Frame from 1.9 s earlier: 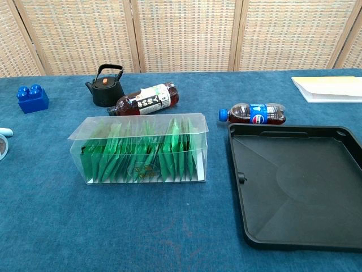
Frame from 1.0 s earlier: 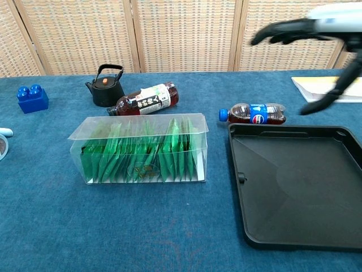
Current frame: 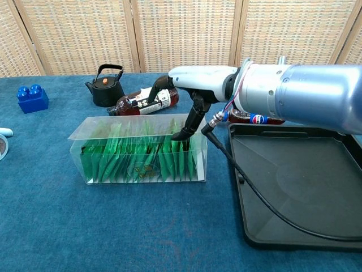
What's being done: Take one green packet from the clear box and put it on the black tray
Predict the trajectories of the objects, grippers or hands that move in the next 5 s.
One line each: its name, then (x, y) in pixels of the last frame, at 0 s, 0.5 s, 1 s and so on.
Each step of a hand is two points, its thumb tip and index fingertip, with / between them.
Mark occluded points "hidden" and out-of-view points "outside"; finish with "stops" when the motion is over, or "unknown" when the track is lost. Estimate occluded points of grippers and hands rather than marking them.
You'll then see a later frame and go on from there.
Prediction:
clear plastic box with hinged lid: (141, 148) (140, 146) (139, 138) (139, 133) (139, 132) (138, 133) (139, 137) stops
five-fingered robot hand: (173, 138)/(149, 102) (172, 126)/(157, 111) (170, 97)/(160, 94) (169, 79)/(161, 87) (167, 78)/(162, 90) (161, 99)/(150, 54) (160, 94)/(136, 49) (154, 115)/(139, 90) (157, 123)/(145, 106) (162, 127)/(150, 112) (162, 130)/(151, 117)

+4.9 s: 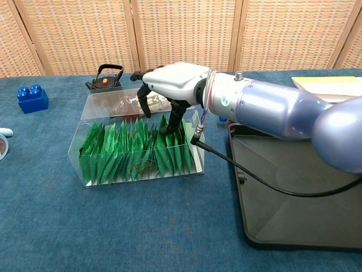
green packet: (162, 145) (166, 145) (168, 144) (163, 144) (162, 144) (165, 144) (169, 142) (168, 142) (167, 139) (165, 120) (182, 77)
five-fingered robot hand: (161, 131)/(149, 117) (166, 126)/(158, 116) (168, 125)/(162, 117) (161, 124)/(156, 117) (161, 121)/(157, 114) (165, 122)/(162, 117) (171, 118)/(169, 114) (171, 117)/(170, 113) (171, 113)/(171, 109) (175, 91)/(176, 87) (201, 49)/(202, 44)

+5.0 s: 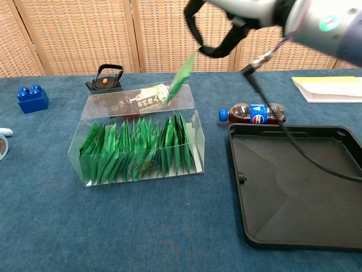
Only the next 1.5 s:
green packet: (182, 77) (273, 105) (290, 145) (290, 160)
five-fingered robot hand: (201, 49)/(202, 44) (296, 81)/(295, 76) (324, 91)/(289, 50) outside

